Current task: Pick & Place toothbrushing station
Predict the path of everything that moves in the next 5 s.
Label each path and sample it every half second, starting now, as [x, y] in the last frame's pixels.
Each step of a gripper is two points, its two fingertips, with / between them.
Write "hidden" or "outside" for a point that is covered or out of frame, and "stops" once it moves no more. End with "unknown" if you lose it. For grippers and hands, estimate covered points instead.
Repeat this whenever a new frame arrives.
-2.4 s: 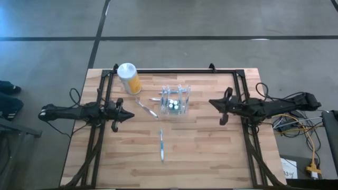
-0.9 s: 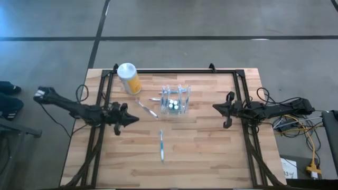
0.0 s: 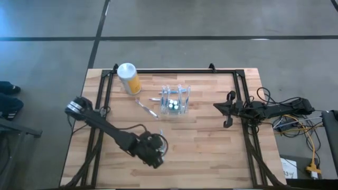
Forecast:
blue and white toothbrush: [162, 146] [159, 144] [156, 143] [156, 143] [156, 142] [155, 141] [155, 141] [153, 139] [148, 132] [142, 126] [132, 112]
robot's left gripper: [161, 148]/[164, 153] [169, 150]/[170, 154] [154, 146]/[155, 149] [156, 143]/[157, 145] [155, 135]/[159, 140] [154, 133]/[160, 139] [154, 133]/[158, 138] [156, 136]/[156, 137] [157, 128]/[157, 129] [144, 126]/[144, 126] [133, 111]/[133, 111]

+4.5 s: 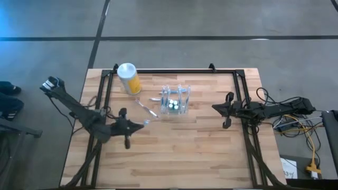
blue and white toothbrush: [142, 126] [132, 112] [127, 117] [128, 115] [140, 109] [162, 100] [167, 96] [165, 97] [164, 98] stops
robot's left gripper: [144, 126]/[144, 126] [133, 111]/[133, 111] [130, 118]/[130, 118] [128, 117]/[128, 117] [139, 113]/[139, 113] [163, 92]/[163, 92] [168, 94]/[168, 94] [164, 95]/[164, 95] [164, 98]/[164, 98] [164, 98]/[164, 98] [164, 99]/[166, 103]

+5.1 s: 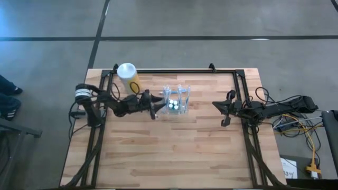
robot's left gripper: [164, 99]/[166, 104] [157, 96]/[159, 104] [143, 103]/[144, 108] [143, 108]/[144, 109] [144, 108]/[143, 114] [142, 104]/[141, 110] [145, 102]/[144, 109] [146, 100]/[144, 106] [145, 104]/[143, 107] [144, 105]/[144, 105] [142, 106]/[142, 106]
robot's right gripper: [212, 103]/[212, 103] [212, 103]/[212, 103] [212, 103]/[212, 103] [212, 103]/[212, 103] [211, 104]/[211, 104] [210, 105]/[210, 104] [210, 105]/[210, 104] [210, 104]/[210, 104] [210, 105]/[210, 104] [210, 104]/[210, 104] [209, 112]/[209, 108]

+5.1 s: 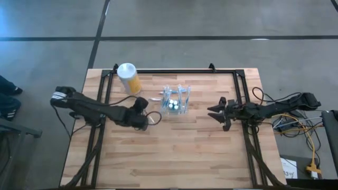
purple and white toothbrush: [147, 113] [151, 111] [154, 114] [156, 116] [157, 116] [158, 115] [157, 113] [162, 112] [201, 110] [219, 106] [224, 105]
robot's left gripper: [142, 106]/[142, 106] [148, 105]/[148, 105] [150, 107]/[150, 107] [153, 110]/[153, 110] [154, 110]/[154, 110] [155, 110]/[155, 110] [154, 111]/[153, 112] [137, 114]/[137, 117] [126, 121]/[125, 124] [121, 119]/[121, 119] [120, 117]/[120, 117]
robot's right gripper: [208, 114]/[207, 109] [189, 119]/[189, 111] [171, 116]/[174, 108] [157, 115]/[161, 107] [154, 115]/[158, 107] [154, 114]/[155, 111] [154, 113]/[154, 113] [160, 113]/[160, 113] [198, 110]/[198, 109] [216, 104]/[216, 104] [224, 102]/[224, 102]

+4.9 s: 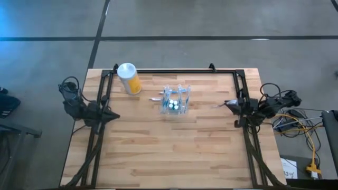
purple and white toothbrush: [225, 104] [222, 107] [220, 110] [219, 107] [220, 107] [209, 104] [195, 99] [185, 98] stops
robot's left gripper: [120, 117]/[120, 117] [122, 121]/[122, 122] [126, 123]/[126, 123] [132, 115]/[132, 115] stops
robot's right gripper: [224, 103]/[224, 103] [221, 106]/[221, 106] [218, 109]/[218, 109] [217, 106]/[217, 106] [218, 106]/[218, 106] [213, 102]/[213, 101] [190, 93]/[191, 93] [182, 97]/[182, 96] [185, 98]/[185, 98] [183, 101]/[183, 101] [183, 103]/[185, 101]

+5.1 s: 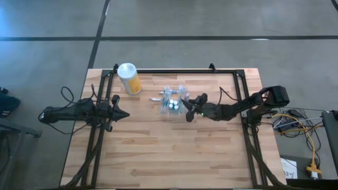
purple and white toothbrush: [162, 100] [162, 100] [162, 100] [162, 100] [162, 100] [162, 100] [162, 100] [162, 98] [159, 94] [156, 88] [149, 87]
yellow wipes canister with white lid: [129, 79] [129, 79] [129, 79] [129, 79] [129, 79] [129, 79] [129, 79] [129, 79] [127, 79] [123, 79] [123, 79]
robot's left gripper: [130, 115]/[130, 115] [130, 115]/[130, 116] [131, 116]/[131, 116] [137, 113]/[137, 113] [148, 108]/[148, 109] [152, 99]/[153, 103] [156, 96]/[156, 101] [156, 100]/[156, 101] [152, 93]/[153, 93] [147, 89]/[147, 89] [141, 88]/[141, 88]
robot's right gripper: [183, 103]/[185, 100] [188, 100]/[191, 95] [213, 100]/[213, 99] [216, 103]/[216, 102] [214, 104]/[214, 104] [213, 107]/[213, 107] stops

